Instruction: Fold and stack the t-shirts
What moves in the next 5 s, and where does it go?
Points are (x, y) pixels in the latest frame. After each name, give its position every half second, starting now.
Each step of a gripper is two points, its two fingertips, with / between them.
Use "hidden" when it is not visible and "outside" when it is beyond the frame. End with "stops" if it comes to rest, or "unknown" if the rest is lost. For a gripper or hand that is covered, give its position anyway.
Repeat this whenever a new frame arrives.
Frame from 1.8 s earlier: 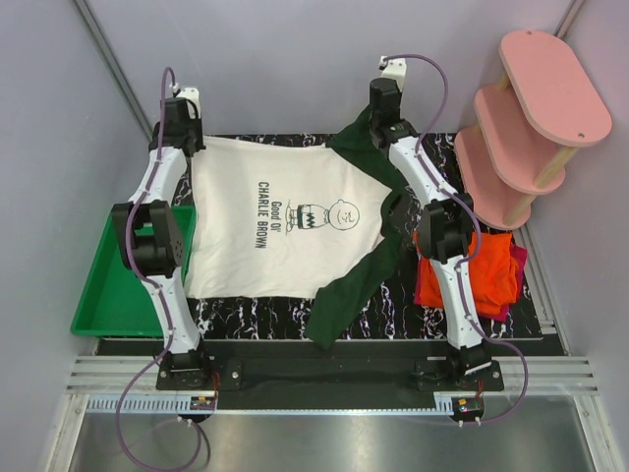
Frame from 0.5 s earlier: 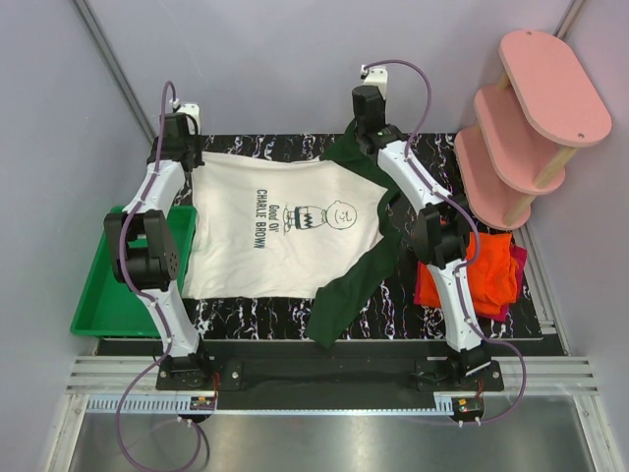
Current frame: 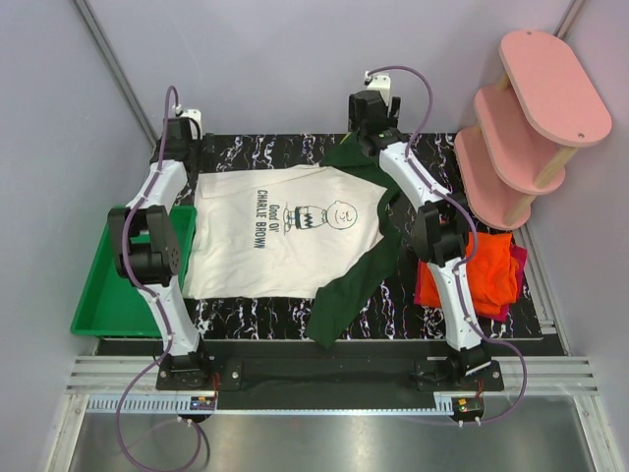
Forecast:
robot's left gripper: (181, 163)/(207, 164) (194, 183)/(217, 184) (204, 198)/(225, 200) (207, 203)/(227, 204) (210, 206)/(229, 208) (211, 209)/(230, 210) stops
robot's right gripper: (360, 119)/(387, 121) (366, 161)/(375, 162) (356, 159)/(367, 160) (356, 159)/(373, 162) (362, 151)/(362, 151) (340, 131)/(340, 131) (314, 140)/(333, 144) (348, 131)/(360, 134) (373, 157)/(380, 159) (359, 134)/(373, 139) (366, 145)/(379, 150)

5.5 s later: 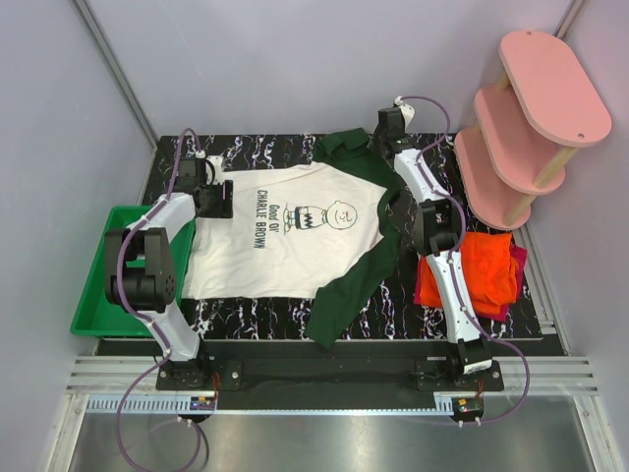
white and green Charlie Brown t-shirt: (298, 232) (298, 232) (298, 232) (298, 232) (298, 232) (298, 232) (298, 232) (298, 231) (298, 230) (298, 238) (299, 245)
robot's left gripper: (213, 213)/(232, 213) (211, 213)/(230, 213) (178, 184)/(199, 181) (196, 190)/(208, 187) (203, 200)/(213, 198) (203, 194)/(211, 193) (207, 196)/(207, 196) (201, 171)/(201, 171) (188, 167)/(188, 167) (190, 186)/(190, 186) (190, 195)/(190, 195)
robot's right gripper: (372, 144)/(380, 147) (376, 145)/(376, 145) (376, 151)/(376, 151) (376, 151)/(376, 151) (376, 152)/(376, 152) (376, 152)/(376, 152) (376, 152)/(376, 152) (381, 130)/(381, 130) (395, 124)/(395, 124) (400, 133)/(400, 133) (403, 180)/(403, 180)

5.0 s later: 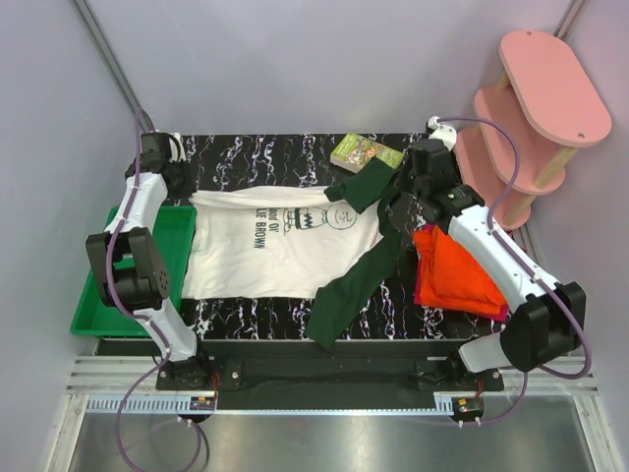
robot's left gripper: (190, 194)/(190, 194) (192, 207)/(192, 207) (194, 213)/(194, 213) (191, 213)/(199, 211) (191, 190)/(212, 186) (206, 205)/(225, 201) (208, 205)/(223, 202) (208, 201)/(225, 198) (207, 196)/(226, 192) (202, 184)/(223, 181) (198, 227)/(220, 227)
robot's right gripper: (403, 173)/(403, 173) (405, 212)/(405, 212) (404, 232)/(404, 232) (402, 242)/(403, 243) (373, 174)/(392, 178) (381, 185)/(383, 186) (396, 189)/(396, 189) (409, 184)/(409, 184) (403, 178)/(414, 182) (381, 162)/(406, 168) (366, 252)/(391, 255)

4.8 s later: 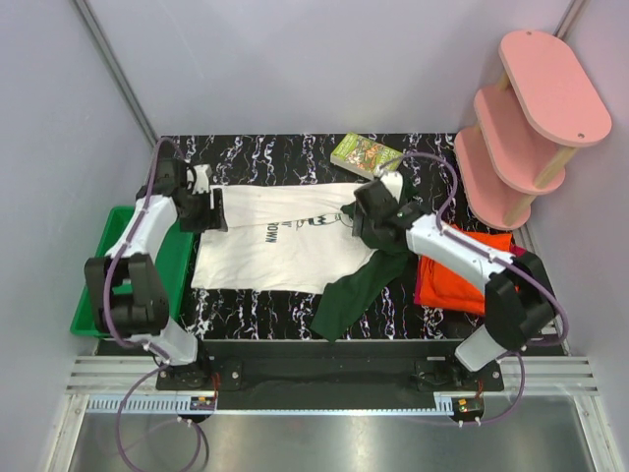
robot's left gripper: (205, 230)/(226, 228) (199, 241)/(221, 242) (197, 241)/(219, 241) (196, 241)/(219, 242) (197, 242)/(219, 243) (198, 242)/(220, 243) (199, 243)/(221, 244) (200, 244)/(222, 245) (201, 247)/(223, 248) stops
robot's right gripper: (361, 228)/(387, 230) (374, 281)/(392, 284) (359, 326)/(378, 322) (341, 320)/(360, 317) (336, 316)/(354, 314) (323, 309)/(342, 306) (330, 316)/(335, 316) (317, 295)/(317, 295) (322, 268)/(322, 268) (319, 257)/(338, 254) (324, 285)/(341, 280)

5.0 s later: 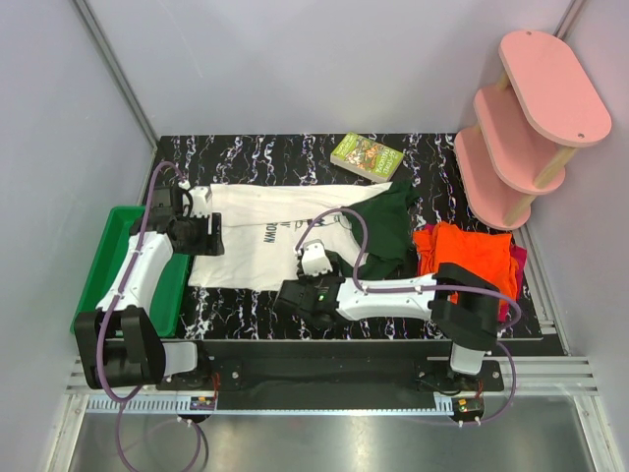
robot's right gripper: (323, 284)/(340, 279) (335, 282)/(351, 278) (351, 268)/(365, 266) (368, 250)/(383, 249) (345, 243)/(359, 242) (331, 268)/(340, 265) (330, 238)/(339, 236) (340, 216)/(350, 214) (310, 217)/(322, 214) (316, 238)/(328, 234) (325, 235)/(335, 232)

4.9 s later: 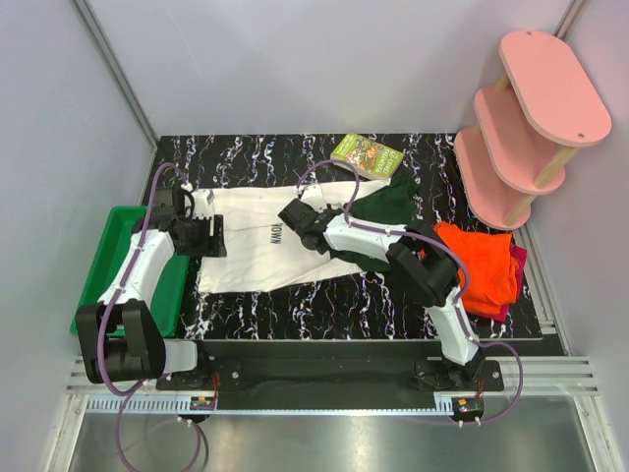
robot's right gripper: (323, 236)/(334, 233) (330, 235)/(334, 234) (327, 235)/(336, 232) (322, 230)/(331, 228) (323, 233)/(328, 232) (326, 235)/(329, 234) (324, 236)/(333, 233) (326, 236)/(326, 236) (329, 232)/(329, 232) (337, 215)/(337, 215) (364, 245)/(364, 245)

